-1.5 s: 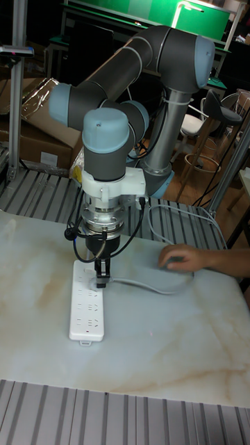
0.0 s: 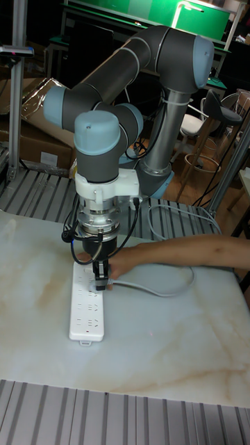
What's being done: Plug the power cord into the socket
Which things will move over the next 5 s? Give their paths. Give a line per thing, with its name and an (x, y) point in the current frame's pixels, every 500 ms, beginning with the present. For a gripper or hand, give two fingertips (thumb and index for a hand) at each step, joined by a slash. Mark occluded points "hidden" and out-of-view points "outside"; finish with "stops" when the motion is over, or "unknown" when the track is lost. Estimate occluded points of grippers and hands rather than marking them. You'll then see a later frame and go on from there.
human hand: (109, 289)/(77, 258) (108, 285)/(75, 260) (107, 281)/(73, 262) (105, 277)/(71, 264) (105, 277)/(71, 264) (105, 277)/(71, 264) (105, 277)/(71, 264) (105, 277)/(71, 264) (105, 277)/(72, 265) stops

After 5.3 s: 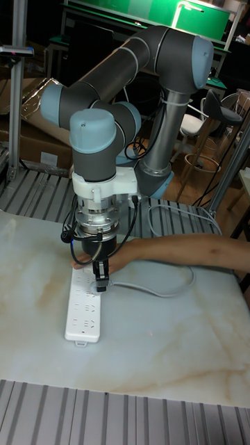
white power strip: (85, 301) (85, 301) (85, 302) (85, 302) (85, 302) (85, 302) (85, 302) (85, 302) (84, 301) (86, 294) (87, 289)
human hand: (105, 276)/(73, 267) (105, 276)/(74, 267) (105, 277)/(74, 267) (105, 278)/(74, 268) (105, 278)/(74, 268) (105, 278)/(74, 268) (105, 279)/(72, 268) (105, 280)/(71, 268) (104, 277)/(71, 268) (103, 272)/(72, 262) (103, 269)/(73, 259)

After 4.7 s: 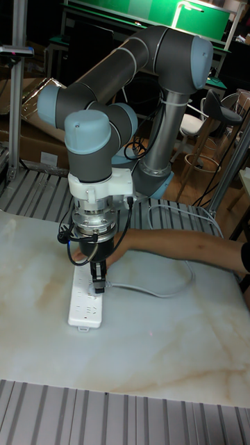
human hand: (103, 269)/(74, 259) (103, 269)/(73, 259) (102, 268)/(73, 259) (102, 268)/(72, 258) (103, 268)/(72, 259) (103, 268)/(73, 259) (103, 268)/(72, 260) (103, 268)/(72, 260) (102, 267)/(70, 260) (101, 266)/(68, 259) (101, 267)/(66, 258)

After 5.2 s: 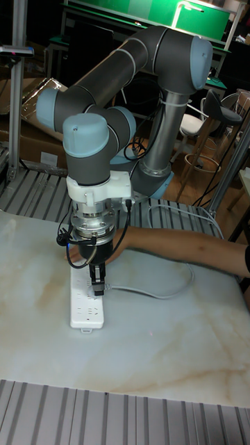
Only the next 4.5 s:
grey power cord plug: (96, 290) (94, 291) (93, 293) (92, 294) (91, 294) (85, 295) (82, 295) stops
white power strip: (86, 291) (84, 291) (83, 292) (83, 292) (82, 292) (77, 292) (74, 291) stops
black two-finger gripper: (99, 295)/(99, 285) (97, 297)/(97, 287) (96, 298)/(95, 288) (95, 299)/(94, 289) (94, 300)/(93, 290) (88, 294)/(88, 279) (86, 287)/(87, 271) (89, 277)/(91, 267) (92, 267)/(94, 263) (94, 260)/(96, 261)
human hand: (101, 267)/(65, 258) (101, 269)/(66, 252) (101, 271)/(67, 251) (100, 273)/(68, 251) (100, 274)/(69, 251) (100, 274)/(71, 250) (110, 276)/(84, 255) (137, 283)/(114, 267) (163, 290)/(145, 279) (179, 294)/(163, 287)

